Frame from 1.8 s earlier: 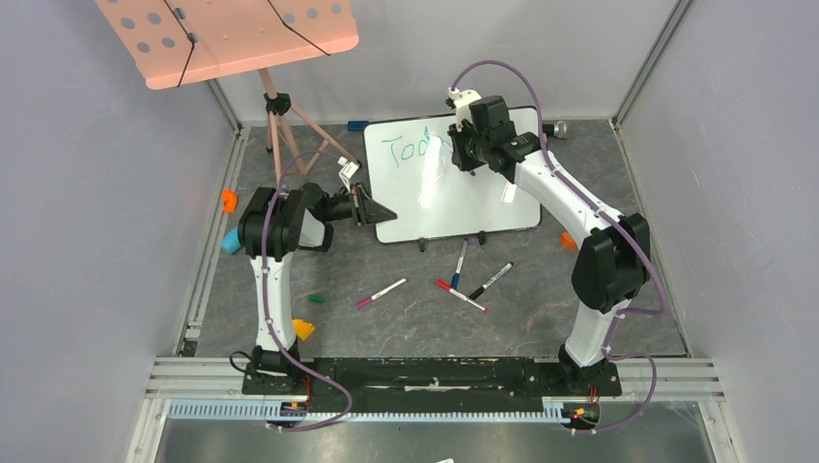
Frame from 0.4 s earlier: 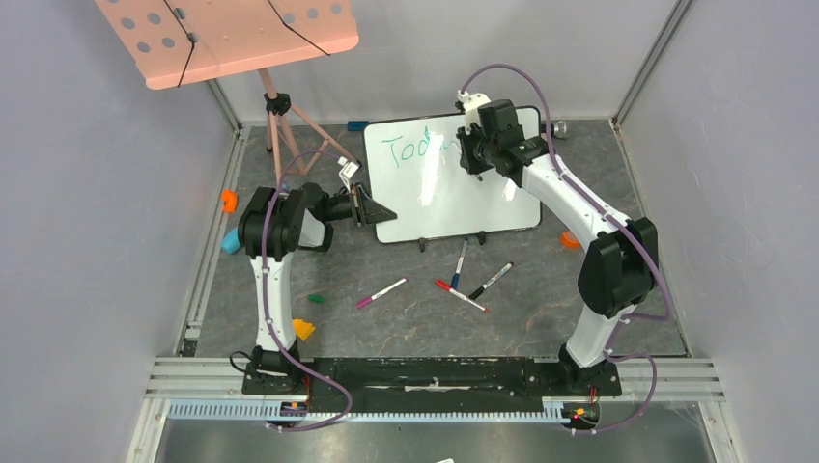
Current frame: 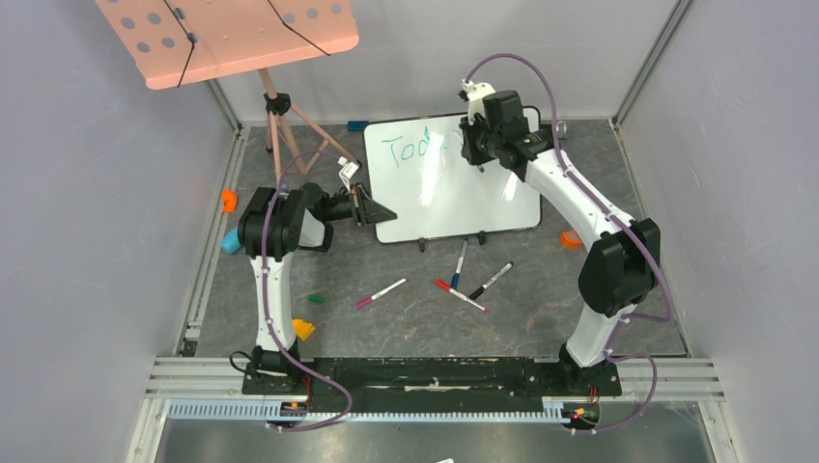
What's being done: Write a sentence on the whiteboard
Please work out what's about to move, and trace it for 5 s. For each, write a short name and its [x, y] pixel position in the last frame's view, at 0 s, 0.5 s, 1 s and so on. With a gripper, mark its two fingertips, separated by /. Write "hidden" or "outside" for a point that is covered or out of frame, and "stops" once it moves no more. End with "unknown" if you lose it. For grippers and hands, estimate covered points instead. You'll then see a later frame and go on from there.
white marker with green ink: [468, 151] [467, 155] [470, 161] [475, 157] [475, 157] [475, 172] [473, 182] [467, 176] [472, 174] [478, 178] [478, 194]
robot's left gripper: [397, 215]/[397, 215] [397, 215]/[397, 215] [397, 215]/[397, 215] [397, 215]/[397, 215] [397, 215]/[397, 215] [397, 215]/[397, 215] [397, 215]/[397, 215] [397, 215]/[397, 215] [395, 222]/[397, 231] [387, 224]/[391, 237] [363, 234]/[374, 244]
robot's right gripper: [466, 151]/[468, 150] [464, 156]/[467, 156] [467, 163]/[470, 162] [472, 164]/[474, 163] [472, 156]/[474, 156] [474, 174]/[476, 173] [471, 185]/[473, 185] [464, 175]/[466, 174] [470, 171]/[472, 171] [475, 179]/[477, 178] [475, 189]/[477, 188]

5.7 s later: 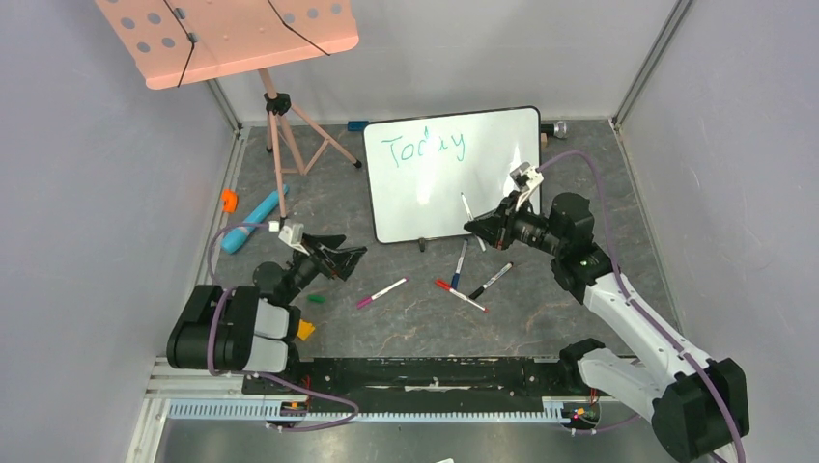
white marker with green ink: [473, 221] [471, 216] [451, 225] [445, 223] [445, 229] [445, 235] [445, 239] [446, 231] [446, 223] stops
robot's left gripper: [345, 235]/[364, 246] [382, 240]/[384, 240] [450, 228]/[450, 228] [468, 237]/[468, 237] [439, 240]/[451, 242] [423, 227]/[433, 228] [439, 224]/[441, 224] [443, 224]/[443, 224] [432, 200]/[432, 200] [426, 190]/[426, 190] [432, 193]/[432, 193]
robot's right gripper: [466, 223]/[468, 222] [463, 218]/[464, 217] [443, 227]/[444, 226] [437, 224]/[438, 223] [445, 218]/[447, 216] [440, 239]/[441, 238] [438, 244]/[439, 243] [438, 246]/[438, 244] [441, 237]/[451, 223] [442, 221]/[444, 216] [439, 216]/[440, 213]

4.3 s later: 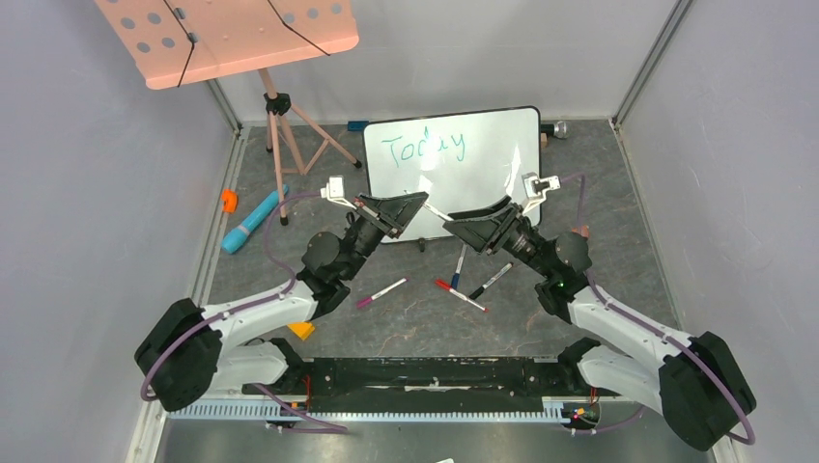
white marker with green ink: [447, 219] [448, 219] [449, 219] [460, 217] [478, 214] [497, 211] [497, 216] stops
robot's left gripper: [425, 192]/[425, 192] [429, 192]/[429, 192] [433, 192]/[433, 192] [406, 207]/[416, 198] [355, 226]/[383, 229] [357, 253]/[386, 263] [357, 250]/[386, 262] [347, 254]/[377, 265] [361, 257]/[387, 275] [353, 239]/[373, 248] [351, 231]/[367, 235]
robot's right gripper: [445, 222]/[447, 215] [440, 218]/[441, 214] [439, 212]/[439, 212] [456, 204]/[457, 204] [487, 206]/[489, 206] [497, 212]/[498, 211] [495, 215]/[497, 215] [494, 221]/[496, 220] stops

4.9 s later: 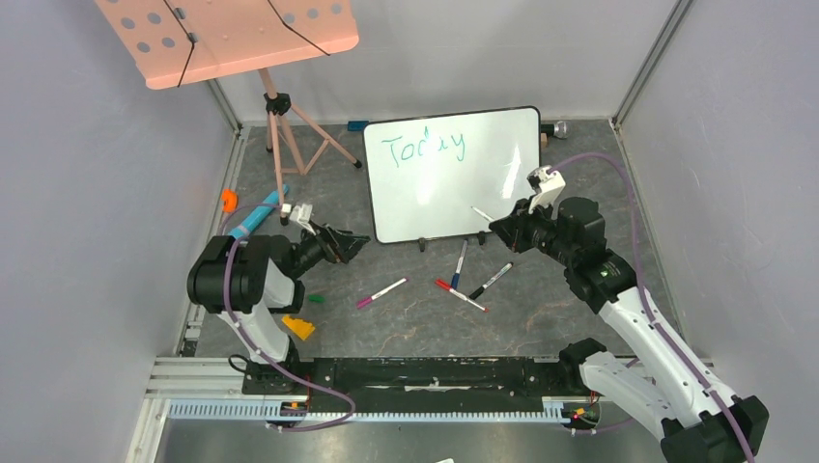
white marker with green ink: [495, 223] [494, 217] [497, 216] [500, 216] [500, 216] [500, 215] [501, 196] [501, 172] [501, 148] [497, 146] [493, 142]
robot's left gripper: [352, 232]/[368, 236] [359, 216]/[372, 224] [361, 219]/[374, 226] [365, 215]/[376, 221] [369, 210]/[382, 219] [382, 215]/[386, 220] [387, 221]/[387, 221] stops
robot's right gripper: [492, 223]/[494, 223] [492, 217]/[494, 216] [495, 216]/[496, 215] [497, 215]/[498, 214] [496, 212]/[498, 212] [494, 212]/[496, 212] [492, 211]/[494, 210] [493, 179]/[495, 179] [494, 145]/[495, 144] [489, 143]/[491, 143] [486, 139]/[488, 139]

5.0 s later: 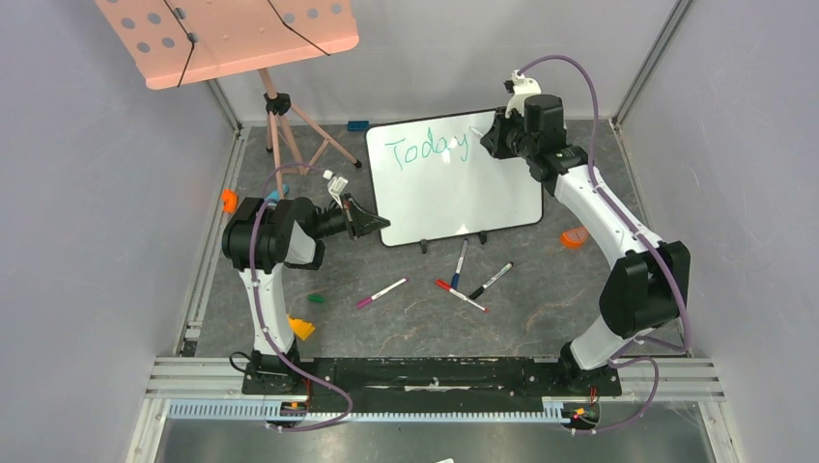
white marker with green ink: [493, 142] [494, 143] [495, 143] [506, 136] [504, 140] [503, 144] [502, 145] [500, 153] [507, 157] [514, 157] [521, 156]
robot's right gripper: [486, 139]/[488, 139] [488, 139]/[489, 139] [488, 140]/[490, 140] [498, 131]/[500, 130] [497, 137]/[499, 137] [496, 141]/[498, 141] [495, 142]/[496, 142] [491, 153]/[493, 153] [499, 157]/[501, 157] [493, 163]/[495, 163] [514, 149]/[515, 149]

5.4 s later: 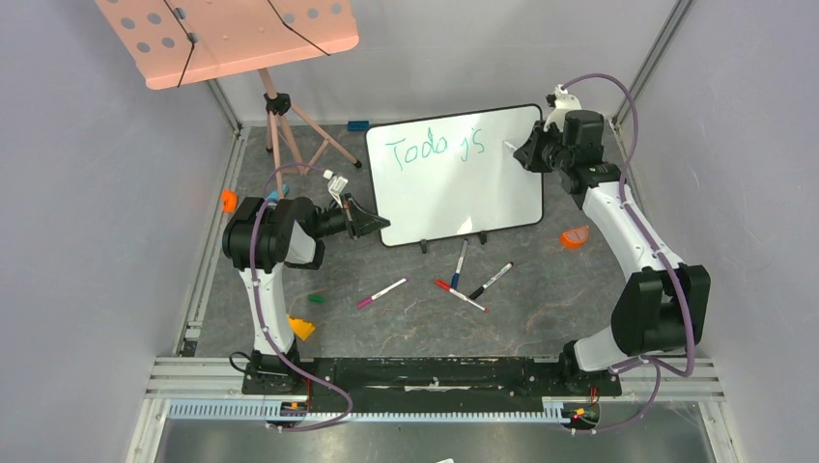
white marker with green ink: [526, 156] [525, 154] [524, 153] [524, 153] [526, 153] [527, 153] [528, 157] [536, 166] [529, 179] [501, 205] [480, 220]
robot's right gripper: [519, 153]/[520, 153] [520, 151]/[522, 152] [517, 149]/[519, 150] [514, 158]/[515, 158] [518, 161]/[519, 161] [519, 151]/[521, 151] [520, 152]/[522, 152] [525, 161]/[527, 161] [531, 172]/[532, 172] [496, 201]/[498, 201] [475, 214]/[477, 214]

